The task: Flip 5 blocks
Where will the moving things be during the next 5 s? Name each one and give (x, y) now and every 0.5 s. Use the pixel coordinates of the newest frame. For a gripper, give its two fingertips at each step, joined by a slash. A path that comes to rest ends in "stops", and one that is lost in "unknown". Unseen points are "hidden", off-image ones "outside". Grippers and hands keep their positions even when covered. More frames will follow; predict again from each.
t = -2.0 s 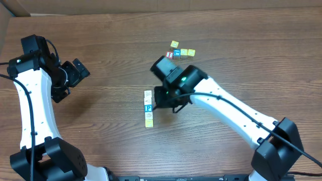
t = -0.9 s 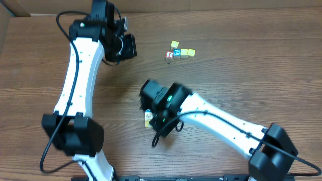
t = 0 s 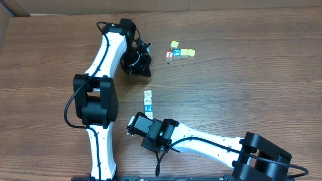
robot's left gripper: (149, 75)/(149, 75) (148, 82)/(148, 82) (146, 85)/(146, 85) (146, 85)/(146, 85) (146, 88)/(146, 88) (147, 87)/(147, 87) (147, 86)/(147, 86) (147, 86)/(147, 86) (148, 85)/(148, 85) (147, 84)/(149, 85) (145, 83)/(150, 84)
robot's right gripper: (151, 137)/(151, 137) (148, 138)/(148, 138) (152, 134)/(152, 134) (152, 134)/(152, 134) (152, 131)/(152, 131) (151, 131)/(151, 131) (152, 127)/(152, 127) (152, 126)/(152, 126) (152, 126)/(152, 126) (151, 128)/(153, 125) (151, 129)/(153, 126)

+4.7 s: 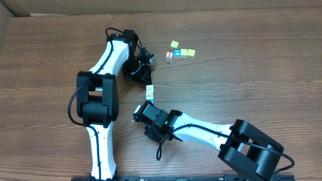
robot's left gripper: (146, 83)/(150, 84) (145, 83)/(150, 84) (145, 81)/(151, 83) (147, 82)/(147, 82) (145, 76)/(145, 76) (137, 69)/(137, 69) (139, 73)/(139, 73) (136, 86)/(136, 86) (141, 92)/(141, 91) (143, 93)/(143, 93) (143, 93)/(143, 93)
robot's right gripper: (151, 129)/(153, 125) (151, 129)/(153, 125) (151, 129)/(154, 124) (151, 128)/(154, 123) (152, 127)/(154, 124) (143, 121)/(144, 120) (165, 97)/(165, 97) (166, 87)/(166, 87) (162, 88)/(162, 88) (158, 88)/(158, 88) (157, 89)/(157, 89)

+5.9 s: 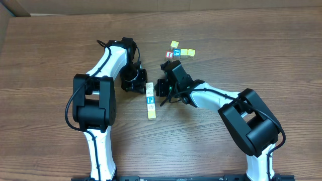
robot's left gripper: (144, 93)/(144, 93) (144, 92)/(144, 92) (144, 92)/(144, 92) (144, 92)/(144, 92) (143, 93)/(143, 93) (124, 86)/(124, 86) (119, 81)/(121, 80) (109, 68)/(119, 65) (101, 68)/(123, 59) stops
robot's right gripper: (156, 88)/(156, 88) (156, 88)/(156, 88) (155, 88)/(155, 88) (155, 88)/(155, 88) (158, 90)/(158, 90) (183, 87)/(186, 87) (200, 85)/(214, 85) (236, 77)/(262, 85) (240, 77)/(265, 85) stops

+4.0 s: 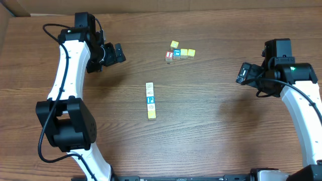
robot's right gripper: (240, 77)/(265, 85) (240, 77)/(265, 85) (240, 77)/(265, 85) (246, 72)/(273, 81) (264, 76)/(295, 86) (280, 77)/(314, 80) (259, 98)/(293, 87) (250, 106)/(285, 94) (241, 101)/(271, 93) (245, 99)/(276, 93) (236, 103)/(265, 98)

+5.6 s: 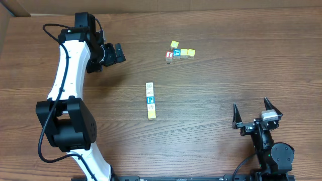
robot's left gripper: (101, 68)/(123, 59) (101, 68)/(123, 59) (101, 68)/(123, 59) (101, 68)/(123, 59) (106, 60)/(130, 53) (86, 50)/(117, 44) (69, 98)/(104, 93) (60, 137)/(97, 132) (68, 121)/(103, 119) (47, 111)/(90, 121) (66, 104)/(104, 113)

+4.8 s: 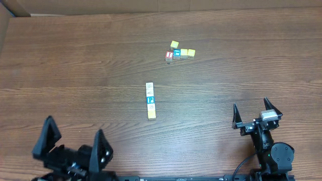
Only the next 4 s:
robot's left gripper: (51, 115)/(94, 127) (84, 97)/(116, 103) (99, 100)/(127, 104) (93, 106)/(121, 107) stops

